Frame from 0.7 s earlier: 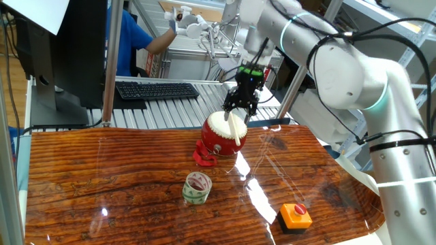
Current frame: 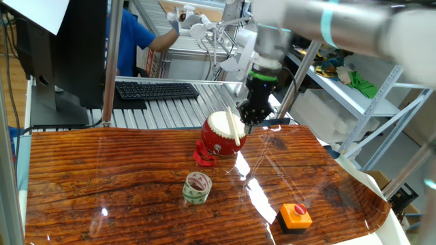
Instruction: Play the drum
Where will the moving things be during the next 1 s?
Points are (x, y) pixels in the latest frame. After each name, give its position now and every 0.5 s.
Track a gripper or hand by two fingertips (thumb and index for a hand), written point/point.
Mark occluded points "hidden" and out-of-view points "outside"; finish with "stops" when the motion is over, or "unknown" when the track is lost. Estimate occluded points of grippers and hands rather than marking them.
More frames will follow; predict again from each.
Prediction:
bare hand on the left: outside (145, 56)/(151, 64) (168, 76)/(174, 85)
gripper: (245, 135)/(250, 135) (253, 130)/(253, 130) (254, 139)/(254, 139)

